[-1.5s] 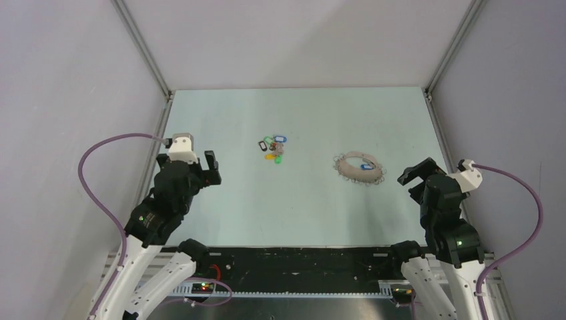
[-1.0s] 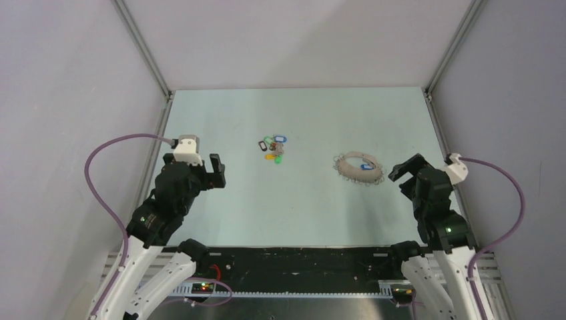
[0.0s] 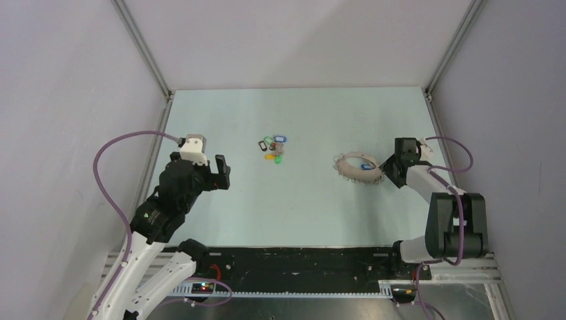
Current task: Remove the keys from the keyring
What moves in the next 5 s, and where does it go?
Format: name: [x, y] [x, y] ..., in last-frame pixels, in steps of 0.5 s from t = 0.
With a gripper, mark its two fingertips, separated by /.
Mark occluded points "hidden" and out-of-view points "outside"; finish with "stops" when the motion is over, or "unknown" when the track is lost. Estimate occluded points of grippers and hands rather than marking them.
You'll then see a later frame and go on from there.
flat metal keyring plate with small rings: [359, 167] [355, 167] [351, 167] [336, 171] [325, 175] [312, 179] [295, 182] [283, 179] [276, 174] [271, 170] [268, 167]
key with blue tag: [367, 166] [357, 165] [347, 163] hidden [325, 171] hidden hidden hidden hidden [310, 187] [299, 186]
robot's left gripper: [201, 166]/[229, 167] [201, 166]/[229, 168] [223, 162]/[248, 170] [266, 164]/[285, 181] [290, 160]/[304, 183] [312, 173]/[315, 182] [306, 178]/[306, 178] [290, 178]/[290, 178] [288, 171]/[288, 171] [277, 179]/[277, 179] [265, 170]/[265, 170]
robot's right gripper: [385, 170]/[394, 179] [380, 167]/[380, 167] [359, 152]/[359, 152] [340, 159]/[340, 159] [337, 160]/[337, 160] [335, 163]/[335, 163] [332, 171]/[346, 166] [334, 177]/[351, 167] [333, 174]/[351, 165] [336, 172]/[355, 162] [331, 179]/[344, 165]

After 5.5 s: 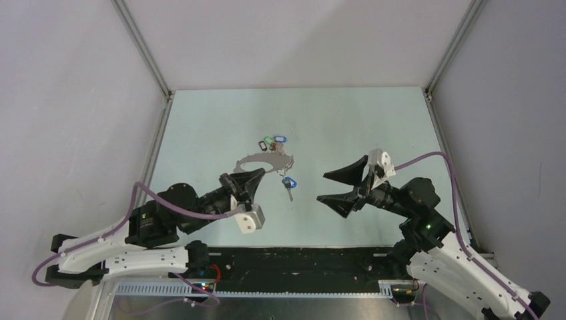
flat metal keyring plate with small rings: [264, 164] [270, 170] [275, 176] [282, 178] [294, 163] [302, 153] [302, 155] [302, 155] [302, 155] [304, 155] [311, 174]
key with blue tag: [289, 186] [293, 190] [300, 198] [304, 201] [307, 187] [309, 176] [312, 178] [314, 177] [313, 174] [306, 176] [303, 172]
robot's left gripper: [266, 171]/[266, 171] [273, 183]/[273, 183] [278, 191]/[278, 191] [278, 173]/[282, 187] [272, 171]/[285, 193] [297, 175]/[308, 196] [309, 170]/[315, 183] [315, 171]/[319, 181] [315, 175]/[315, 176] [309, 178]/[309, 178] [304, 174]/[304, 174]
robot's right gripper: [317, 195]/[323, 174] [307, 195]/[315, 169] [295, 183]/[301, 161] [292, 180]/[292, 180] [312, 156]/[312, 155] [314, 157]/[315, 157] [314, 158]/[315, 157] [314, 159]/[314, 158] [314, 159]/[314, 158] [314, 158]/[315, 158] [318, 177]/[322, 168]

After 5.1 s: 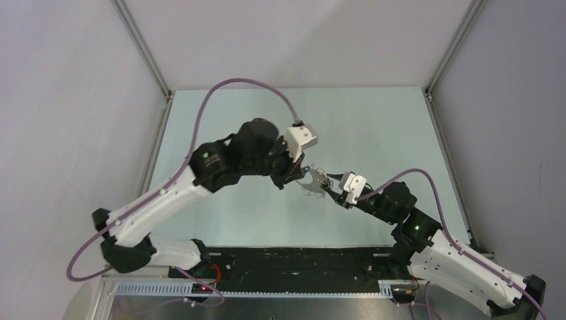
flat metal keyring plate with small rings: [313, 181] [296, 186] [301, 201] [297, 190] [297, 200] [291, 197] [299, 199] [309, 206] [310, 202] stops
robot's left gripper: [304, 175]/[304, 175] [292, 180]/[292, 180] [290, 181]/[290, 181] [288, 176]/[288, 176] [290, 178]/[290, 178] [291, 177]/[291, 177] [289, 174]/[289, 174] [293, 178]/[293, 178] [293, 181]/[293, 181] [300, 179]/[300, 179] [303, 179]/[303, 179]
robot's right gripper: [321, 185]/[326, 175] [326, 193]/[332, 181] [311, 190]/[315, 179] [308, 187]/[312, 176] [299, 187]/[303, 175] [298, 178]/[298, 178] [306, 179]/[306, 179] [309, 181]/[309, 181] [312, 179]/[312, 179] [319, 179]/[319, 179] [320, 180]/[320, 180]

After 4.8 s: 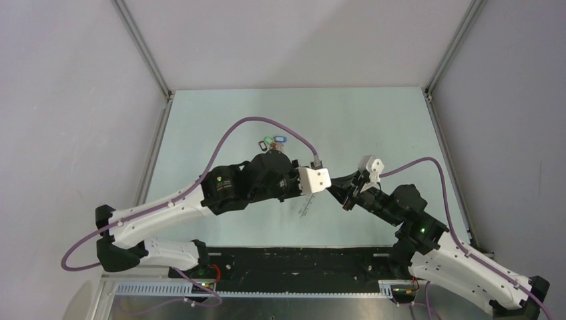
flat metal keyring plate with small rings: [310, 198] [305, 201] [315, 195] [309, 196] [308, 195] [313, 196] [320, 196] [311, 196] [301, 196] [301, 196] [299, 192]

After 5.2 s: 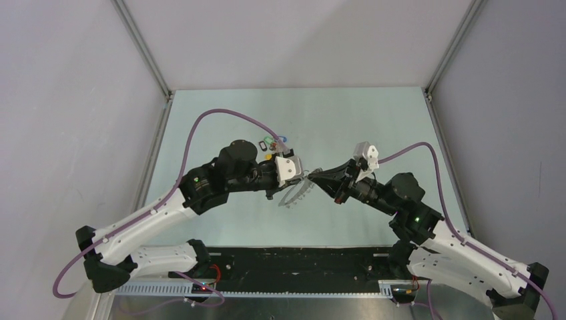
flat metal keyring plate with small rings: [298, 190] [294, 195] [292, 198] [295, 198] [296, 196] [293, 192] [298, 191] [294, 195] [295, 193] [295, 186] [288, 183]
robot's right gripper: [309, 175]/[309, 175] [306, 182]/[306, 182] [300, 187]/[300, 187] [296, 185]/[296, 185] [310, 186]/[313, 181] [315, 196]/[318, 187] [303, 195]/[304, 189] [299, 190]/[301, 182] [297, 188]/[298, 182] stops

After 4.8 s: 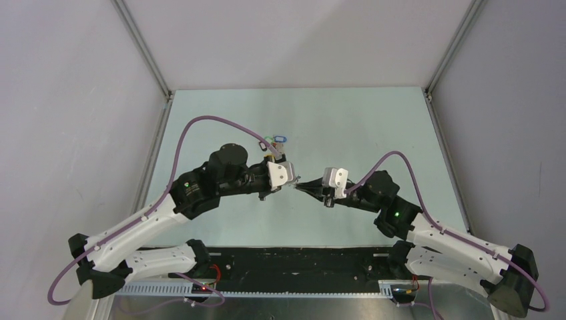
flat metal keyring plate with small rings: [288, 180] [289, 192] [290, 206] [291, 208] [293, 207] [297, 195] [301, 200] [296, 203] [295, 203] stops
robot's right gripper: [296, 185]/[296, 185] [297, 178]/[297, 178] [297, 181]/[297, 181] [307, 186]/[314, 177] [313, 178]/[319, 167] [300, 185]/[303, 172] [295, 193]/[296, 181] [293, 195]/[293, 187] [291, 192]/[291, 189] [291, 189]/[291, 189] [298, 186]/[298, 186]

